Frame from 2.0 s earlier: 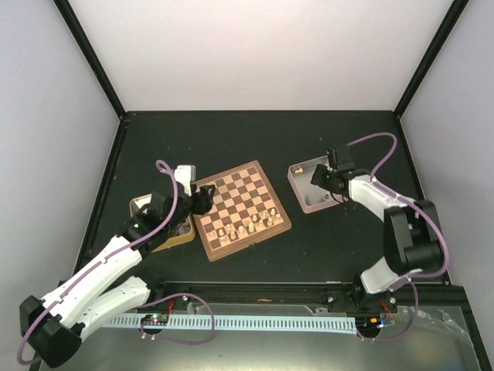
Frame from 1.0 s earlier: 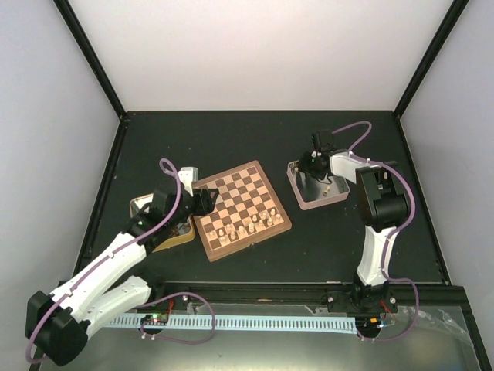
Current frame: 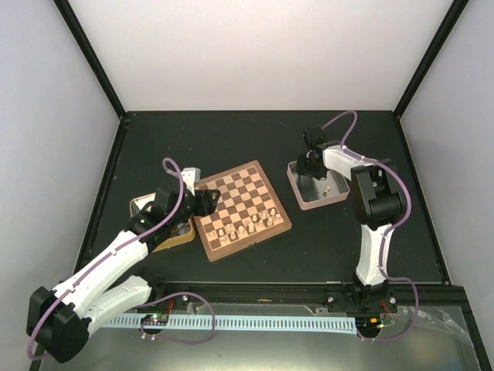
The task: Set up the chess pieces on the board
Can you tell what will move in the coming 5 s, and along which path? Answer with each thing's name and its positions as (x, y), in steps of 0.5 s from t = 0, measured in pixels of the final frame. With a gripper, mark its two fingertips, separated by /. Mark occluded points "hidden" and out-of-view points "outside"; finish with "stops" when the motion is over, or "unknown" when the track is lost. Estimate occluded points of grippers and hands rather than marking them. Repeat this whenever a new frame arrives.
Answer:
light wooden pawn: hidden hidden hidden hidden (301, 175) hidden hidden hidden (242, 200) (239, 201) (235, 203)
left gripper: (221, 191)/(218, 196) (222, 192)/(218, 196) (222, 192)/(218, 196) (222, 192)/(218, 196) (222, 192)/(218, 196) (222, 192)/(218, 196) (222, 192)/(219, 196) (226, 192)/(224, 196) (238, 193)/(237, 197) (243, 194)/(241, 198) (237, 195)/(235, 200)
right gripper: (297, 172)/(302, 175) (296, 170)/(301, 174) (294, 172)/(300, 176) (295, 173)/(302, 175) (296, 174)/(303, 174) (298, 177)/(303, 178) (298, 176)/(303, 177) (297, 173)/(301, 176) (263, 190)/(263, 194) (241, 199)/(240, 206) (241, 194)/(238, 207)

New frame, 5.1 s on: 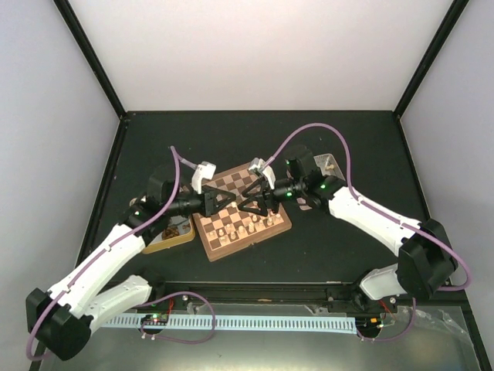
light wooden pawn: (234, 204) hidden hidden hidden hidden hidden (237, 225) stops
left gripper: (235, 196)/(234, 200) (217, 218)/(215, 224) (223, 223)/(221, 231) (239, 219)/(237, 226) (241, 221)/(238, 228) (242, 221)/(238, 229) (240, 213)/(236, 221) (235, 200)/(232, 207) (230, 192)/(228, 197) (228, 189)/(225, 194) (228, 189)/(225, 194)
right gripper: (242, 193)/(238, 207) (255, 187)/(246, 196) (258, 184)/(252, 190) (260, 184)/(255, 189) (261, 183)/(255, 189) (260, 183)/(255, 189) (271, 177)/(268, 184) (294, 171)/(295, 178) (313, 172)/(318, 176) (319, 176)/(325, 178) (320, 173)/(325, 176)

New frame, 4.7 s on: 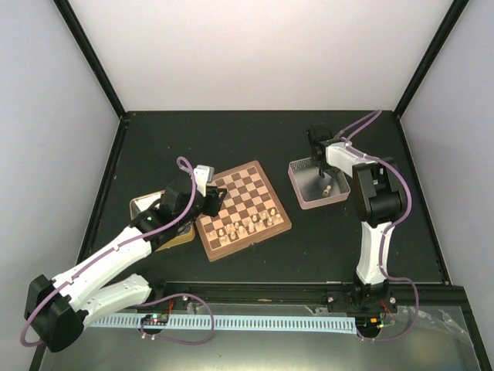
right gripper: (320, 175)/(325, 177) (320, 172)/(325, 175) (308, 180)/(313, 183) (295, 190)/(301, 194) (298, 189)/(304, 192) (302, 188)/(308, 191) (305, 186)/(311, 189) (309, 185)/(315, 188) (312, 184)/(318, 186) (315, 183)/(321, 185) (318, 184)/(324, 185)

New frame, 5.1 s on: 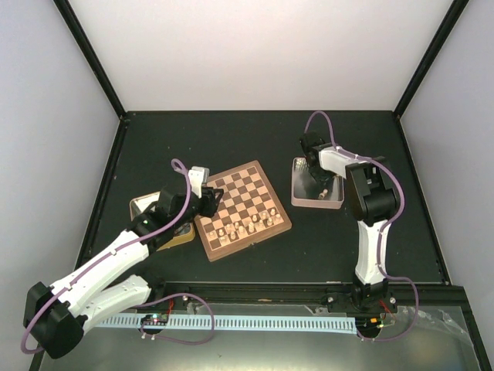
light wooden pawn: hidden hidden hidden (270, 185) (266, 191) (263, 197) hidden hidden hidden hidden (247, 221)
left gripper: (224, 190)/(222, 195) (224, 190)/(222, 195) (225, 190)/(223, 195) (228, 192)/(225, 197) (231, 196)/(229, 201) (233, 198)/(231, 203) (232, 197)/(231, 202) (231, 195)/(230, 200) (230, 194)/(229, 199) (221, 190)/(219, 194) (204, 186)/(203, 191)
right gripper: (319, 184)/(324, 185) (313, 176)/(317, 178) (305, 171)/(308, 175) (283, 176)/(285, 181) (264, 186)/(267, 190) (259, 193)/(264, 196) (258, 196)/(263, 198) (258, 196)/(263, 199) (258, 198)/(262, 200) (244, 211)/(249, 213) (242, 218)/(247, 219)

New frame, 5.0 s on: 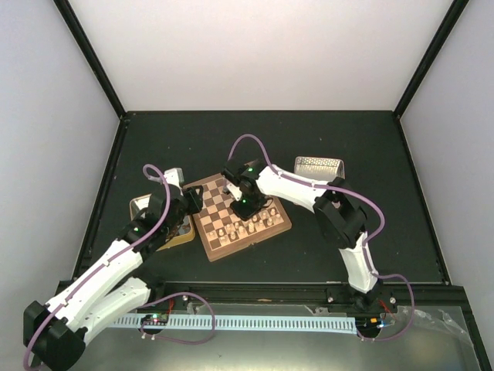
light wooden pawn: hidden hidden (326, 192) (326, 192) (326, 191) (316, 193) (307, 193) (305, 193) hidden (306, 194) (308, 193)
left gripper: (203, 186)/(201, 191) (202, 186)/(201, 191) (205, 187)/(204, 192) (213, 191)/(211, 195) (216, 192)/(214, 196) (215, 191)/(213, 196) (218, 192)/(215, 197) stops
right gripper: (242, 219)/(247, 220) (242, 218)/(248, 220) (259, 193)/(265, 195) (297, 174)/(302, 177) (304, 167)/(309, 169) (310, 167)/(316, 169) (320, 177)/(326, 178) (313, 180)/(319, 181) (304, 192)/(311, 191) stops

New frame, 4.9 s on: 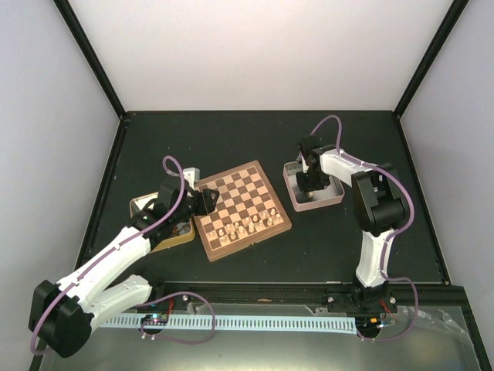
light wooden pawn: (308, 193) (308, 191) (288, 176) (250, 179) (230, 187) (225, 187) hidden hidden (213, 220) stops
left gripper: (220, 191)/(218, 196) (221, 191)/(218, 196) (226, 190)/(225, 195) (232, 192)/(231, 197) (231, 189)/(230, 194) (230, 189)/(229, 194) (225, 197)/(224, 201) (222, 207)/(219, 210) (219, 218)/(213, 218) (218, 216)/(210, 216) (218, 216)/(210, 216)
right gripper: (303, 192)/(310, 191) (304, 188)/(310, 188) (287, 172)/(291, 176) (248, 171)/(252, 178) (228, 182)/(232, 189) (223, 182)/(228, 189) (235, 172)/(243, 182) (246, 169)/(255, 180) (254, 178)/(261, 189) (255, 180)/(262, 192) (256, 182)/(262, 193)

